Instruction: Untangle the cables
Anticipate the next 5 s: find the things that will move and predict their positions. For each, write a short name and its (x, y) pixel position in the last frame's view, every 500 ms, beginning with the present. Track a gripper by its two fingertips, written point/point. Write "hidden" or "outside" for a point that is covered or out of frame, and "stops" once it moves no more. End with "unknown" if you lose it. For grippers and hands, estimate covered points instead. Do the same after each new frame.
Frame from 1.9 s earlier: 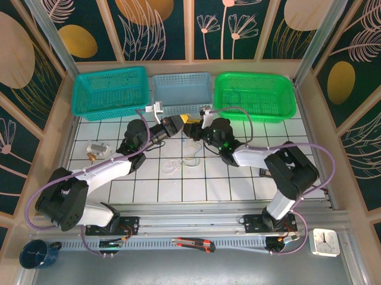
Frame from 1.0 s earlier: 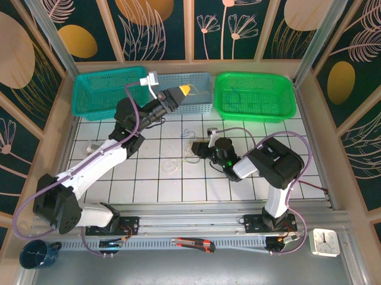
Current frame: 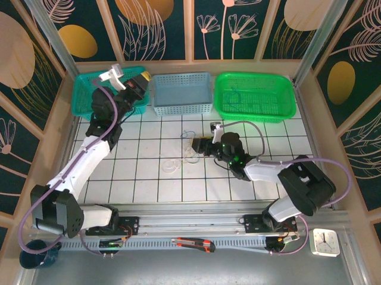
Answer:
yellow cable: (146, 88) (121, 81) (120, 89) (123, 94) (125, 95) stops
blue cable: (190, 147) (190, 147) (190, 147) (190, 147) (190, 147) (190, 147) (190, 147) (190, 147) (190, 146) (190, 143) (190, 136)
robot's left gripper: (145, 74)/(145, 74) (114, 62)/(114, 62) (106, 66)/(111, 63) (103, 63)/(116, 52) (129, 77)/(141, 70) (146, 128)/(156, 121) (143, 127)/(153, 120) (144, 127)/(153, 120) (145, 129)/(155, 122) (148, 126)/(159, 122) (170, 127)/(183, 129)
robot's right gripper: (192, 140)/(200, 139) (196, 140)/(204, 138) (199, 141)/(207, 140) (200, 141)/(208, 140) (198, 142)/(207, 141) (189, 134)/(198, 134) (184, 133)/(194, 133) (184, 132)/(192, 132) (187, 133)/(187, 133) (188, 107)/(188, 107) (190, 101)/(190, 101)

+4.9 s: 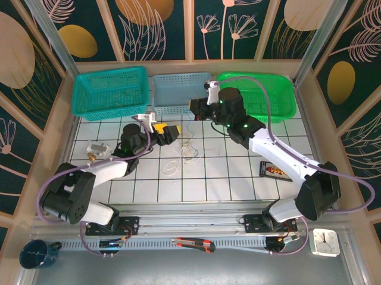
blue cable: (190, 140) (190, 123) (205, 101) (231, 76) (247, 66) (248, 79) (250, 91) (251, 99) stops
robot's left gripper: (166, 125)/(179, 126) (182, 129)/(196, 133) (184, 139)/(193, 141) (182, 140)/(194, 143) (184, 130)/(197, 132) (183, 127)/(195, 129) (178, 127)/(191, 128) (166, 127)/(180, 124) (151, 131)/(163, 124) (141, 128)/(152, 119) (140, 127)/(151, 118)
robot's right gripper: (190, 102)/(190, 102) (186, 98)/(187, 98) (194, 79)/(194, 79) (229, 52)/(229, 52) (257, 54)/(257, 54) (258, 62)/(264, 65) (253, 66)/(261, 71) (220, 95)/(228, 97) (185, 144)/(192, 143) (175, 168)/(181, 164) (172, 166)/(177, 163)

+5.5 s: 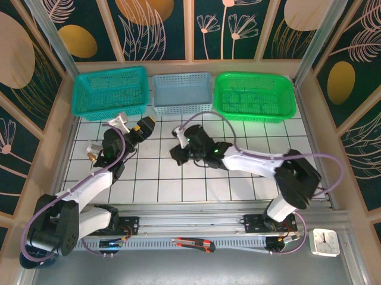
white cable: (179, 159) (182, 150) (185, 142) (188, 135) (188, 130) (189, 125) (188, 119) (186, 111) (201, 78) (222, 66) (218, 60)
white cable: hidden hidden hidden (192, 158) (192, 158) (193, 159) (194, 159) (193, 158) (194, 164) (195, 167) (195, 167)
robot's left gripper: (141, 126)/(152, 118) (142, 124)/(154, 119) (157, 130)/(170, 131) (175, 136)/(188, 141) (187, 137)/(196, 142) (182, 141)/(193, 146) (173, 138)/(186, 146) (189, 139)/(199, 147) (194, 145)/(199, 148) (189, 152)/(195, 155) (179, 136)/(192, 140)
robot's right gripper: (171, 152)/(171, 152) (182, 116)/(182, 116) (183, 106)/(183, 106) (183, 104)/(183, 104) (183, 94)/(183, 94) (185, 84)/(185, 84) (185, 83)/(185, 83) (179, 84)/(180, 84) (200, 44)/(200, 44) (223, 12)/(223, 12) (210, 25)/(210, 25)

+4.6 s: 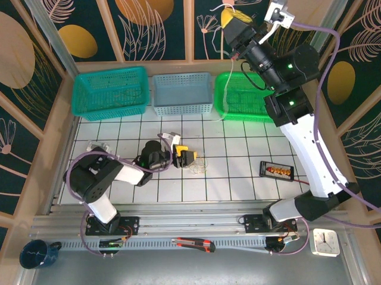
white cable: (224, 67) (216, 59) (207, 71) (197, 83) (188, 95) stops
robot's left gripper: (188, 149)/(196, 153) (173, 133)/(187, 135) (147, 127)/(162, 120) (145, 119)/(161, 111) (147, 120)/(163, 113) (154, 124)/(170, 118) (173, 129)/(190, 125) (174, 137)/(190, 133) (175, 148)/(186, 146) (178, 156)/(187, 155) (179, 156)/(185, 157)
robot's right gripper: (224, 12)/(224, 12) (204, 28)/(204, 28) (194, 27)/(194, 27) (187, 56)/(188, 57) (186, 64)/(191, 66) (185, 75)/(198, 78) (197, 66)/(210, 75) (210, 60)/(221, 73) (203, 66)/(212, 77) (204, 93)/(215, 100) (204, 110)/(214, 116)

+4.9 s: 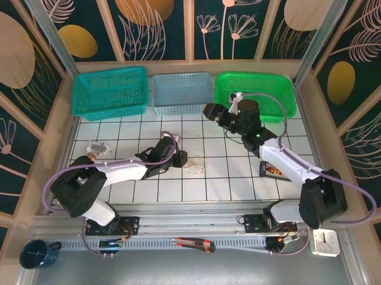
robot's left gripper: (179, 155)/(185, 156) (180, 160)/(187, 162) (182, 161)/(188, 163) (185, 160)/(186, 161) (188, 148)/(188, 148) (183, 155)/(191, 157) (183, 155)/(190, 157) (183, 156)/(194, 157) (186, 156)/(194, 156) (184, 160)/(192, 159) (183, 161)/(191, 160)
robot's right gripper: (204, 108)/(214, 114) (203, 113)/(213, 119) (204, 116)/(214, 121) (205, 120)/(213, 125) (203, 128)/(211, 131) (200, 135)/(208, 137) (201, 138)/(208, 140) stops

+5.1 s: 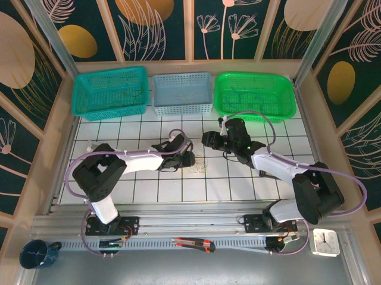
yellow cable: (193, 165) (193, 165) (197, 162) (198, 159) (198, 152) (200, 147) (197, 148) (195, 148) (199, 148) (200, 146) (204, 130)
white cable: (195, 167) (195, 167) (197, 166) (199, 164) (197, 156) (199, 152) (196, 153) (193, 155) (197, 155) stops
robot's left gripper: (184, 161)/(191, 160) (187, 160)/(187, 160) (191, 149)/(191, 149) (190, 139)/(191, 139) (193, 130)/(193, 130) (196, 123)/(196, 123) (197, 122)/(197, 122) (197, 121)/(197, 121) (197, 121)/(198, 121) stops
robot's right gripper: (203, 138)/(209, 139) (203, 139)/(210, 140) (199, 142)/(205, 143) (200, 152)/(206, 153) (203, 135)/(212, 136) (213, 118)/(221, 119) (201, 134)/(209, 133) (199, 138)/(206, 135) (201, 146)/(208, 143) (196, 144)/(204, 141) (197, 138)/(203, 138)

